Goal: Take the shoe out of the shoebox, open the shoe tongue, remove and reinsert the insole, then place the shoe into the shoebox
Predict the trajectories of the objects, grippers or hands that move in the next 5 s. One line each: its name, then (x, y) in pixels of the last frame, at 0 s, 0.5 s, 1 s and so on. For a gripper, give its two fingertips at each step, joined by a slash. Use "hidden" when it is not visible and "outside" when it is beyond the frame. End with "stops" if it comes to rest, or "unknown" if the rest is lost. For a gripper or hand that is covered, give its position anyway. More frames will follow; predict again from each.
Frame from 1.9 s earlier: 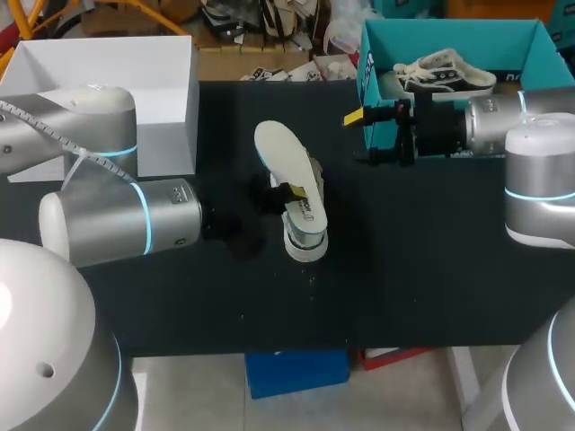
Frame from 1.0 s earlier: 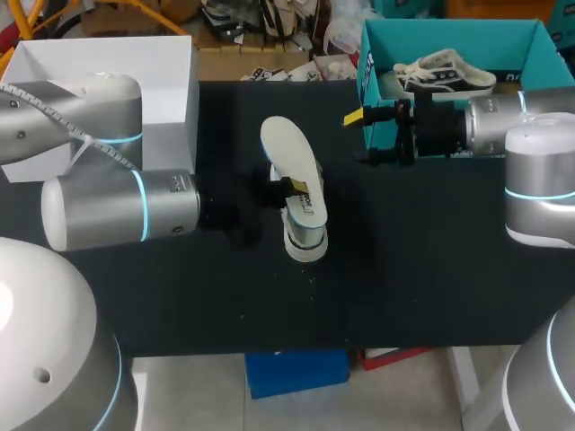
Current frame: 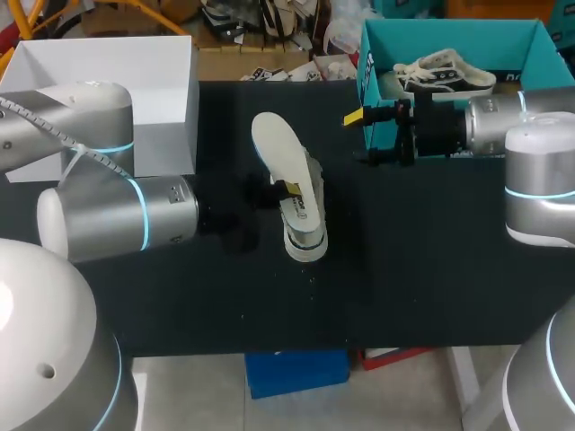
white insole with blue underside: (287, 171) (292, 160) (298, 154) (304, 147) (303, 150) (302, 153) stops
robot's left gripper: (299, 193)/(297, 195) (305, 183)/(303, 186) (314, 171)/(312, 174) (318, 169)/(316, 172) (318, 169)/(316, 172) (318, 169)/(316, 172) (319, 170)/(316, 174) (325, 161)/(306, 186) (313, 163)/(298, 198) (310, 163)/(291, 199) (309, 157)/(296, 202)
robot's right gripper: (344, 124)/(350, 154) (344, 124)/(350, 154) (343, 124)/(350, 154) (339, 133)/(342, 163) (324, 137)/(328, 167) (313, 147)/(316, 167) (314, 156)/(314, 157) stops

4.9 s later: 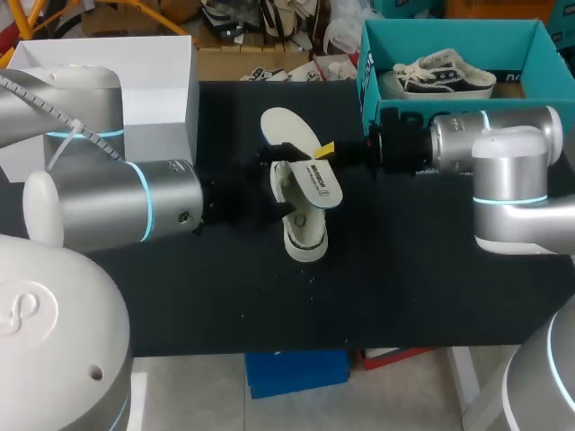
robot's left gripper: (308, 158)/(295, 203) (309, 134)/(297, 180) (312, 127)/(297, 174) (316, 127)/(300, 174) (301, 117)/(297, 166) (287, 85)/(292, 136) (287, 73)/(287, 125) (285, 45)/(296, 96) (281, 22)/(298, 71) (278, 10)/(288, 61) (281, 10)/(279, 61)

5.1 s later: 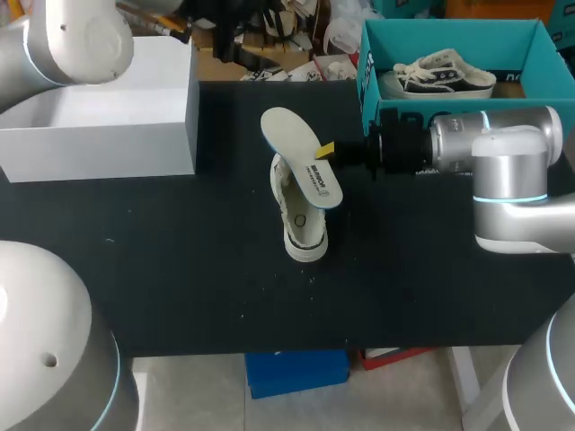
robot's left gripper: (282, 12)/(276, 61) (295, 31)/(262, 69) (307, 64)/(262, 83) (320, 80)/(274, 97) (336, 106)/(289, 120) (347, 133)/(299, 144) (348, 140)/(300, 150) (323, 126)/(277, 136) (293, 109)/(247, 119) (278, 93)/(234, 102) (290, 93)/(247, 101)

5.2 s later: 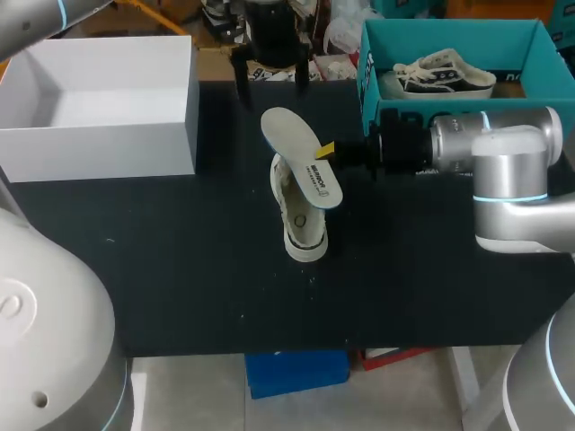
robot's left gripper: (297, 101)/(254, 109) (325, 121)/(280, 131) (352, 146)/(306, 154) (358, 127)/(314, 147) (326, 117)/(288, 149) (327, 116)/(290, 151) (311, 143)/(275, 179) (281, 155)/(248, 190) (268, 143)/(243, 178) (275, 133)/(257, 169) (278, 138)/(264, 174)

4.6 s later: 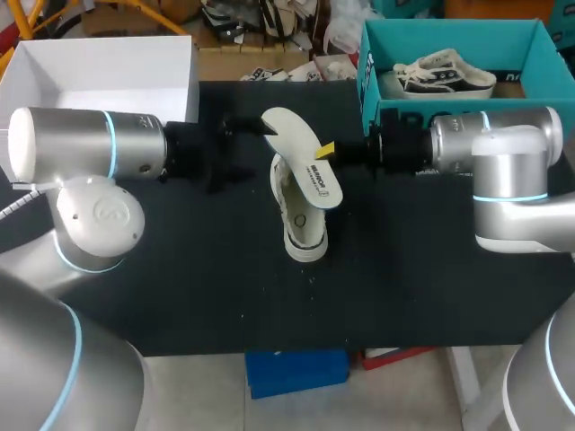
white insole with blue underside: (302, 156) (302, 156) (302, 156) (302, 157) (302, 158) (302, 160) (301, 175) (298, 205) (298, 231) (302, 243) (306, 245)
robot's left gripper: (276, 133)/(259, 169) (278, 140)/(266, 176) (283, 136)/(275, 170) (298, 132)/(289, 165) (303, 145)/(300, 156) (302, 157)/(301, 159) (302, 170)/(301, 172) (298, 202)/(296, 205) (295, 227)/(294, 230) (301, 244)/(299, 246) (309, 243)/(307, 245)
robot's right gripper: (314, 156)/(314, 157) (314, 156)/(314, 157) (314, 156)/(314, 157) (314, 156)/(314, 157) (314, 156)/(314, 157) (314, 156)/(315, 159) (330, 147)/(340, 171) (364, 150)/(380, 178) (393, 162)/(412, 190) (401, 165)/(421, 193) (401, 165)/(420, 193)

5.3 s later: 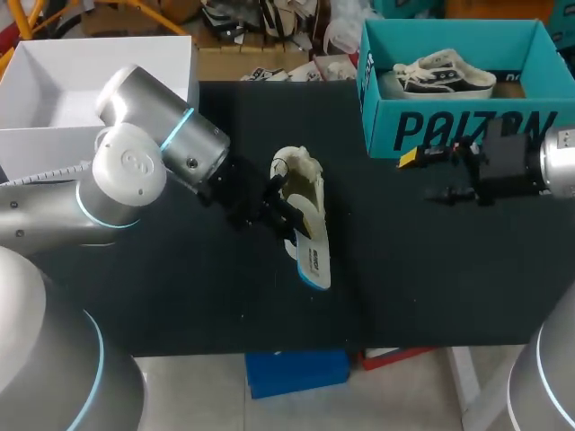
white insole with blue underside: (308, 241) (308, 231) (307, 222) (305, 215) (303, 215) (303, 214) (303, 213) (303, 212) (302, 209) (301, 202) (301, 198)
robot's left gripper: (311, 238)/(309, 240) (310, 228)/(307, 230) (308, 218)/(306, 220) (306, 210)/(304, 212) (321, 197)/(295, 216) (327, 208)/(301, 226) (317, 224)/(296, 236) (306, 233)/(299, 237) (303, 231)/(300, 233) (300, 221)/(297, 223) (297, 215)/(294, 217)

